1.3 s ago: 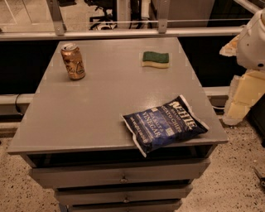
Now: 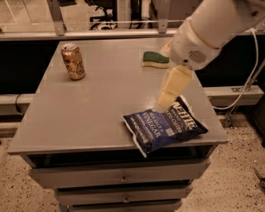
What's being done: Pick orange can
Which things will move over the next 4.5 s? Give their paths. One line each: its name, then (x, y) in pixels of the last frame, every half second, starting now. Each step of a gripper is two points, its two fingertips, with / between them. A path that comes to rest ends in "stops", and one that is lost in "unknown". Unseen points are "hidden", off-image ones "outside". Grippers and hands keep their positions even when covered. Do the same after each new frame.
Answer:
robot gripper: (159, 110)/(161, 52) (141, 106)/(147, 50) (123, 101)/(134, 48) (105, 95)/(120, 45) (87, 86)/(105, 41) (69, 76)/(90, 38) (60, 73)/(80, 40) (56, 74)/(74, 45) (57, 70)/(66, 53) (60, 64)/(68, 49)

